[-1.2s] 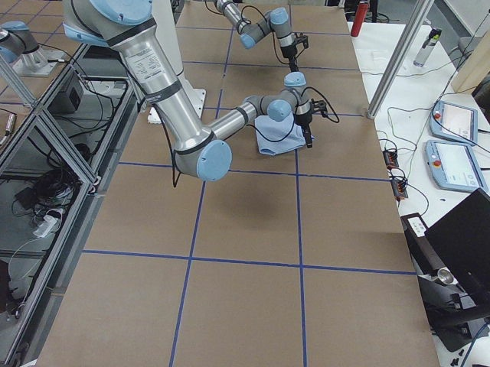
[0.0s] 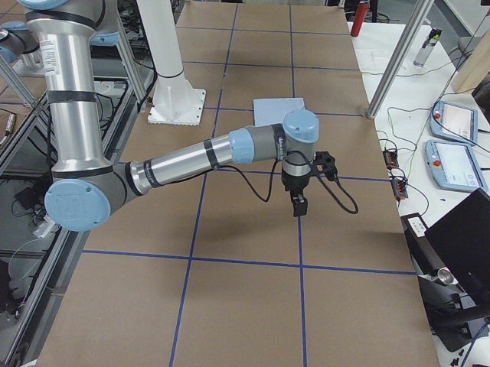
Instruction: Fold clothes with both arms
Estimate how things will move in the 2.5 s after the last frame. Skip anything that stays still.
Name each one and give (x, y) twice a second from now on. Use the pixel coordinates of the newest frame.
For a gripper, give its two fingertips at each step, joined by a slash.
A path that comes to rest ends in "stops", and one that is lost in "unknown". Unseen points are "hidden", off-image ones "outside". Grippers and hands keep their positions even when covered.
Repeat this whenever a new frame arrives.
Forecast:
robot's right gripper: (288, 191)/(297, 214) (257, 221)/(259, 247) (250, 222)/(252, 249) stops

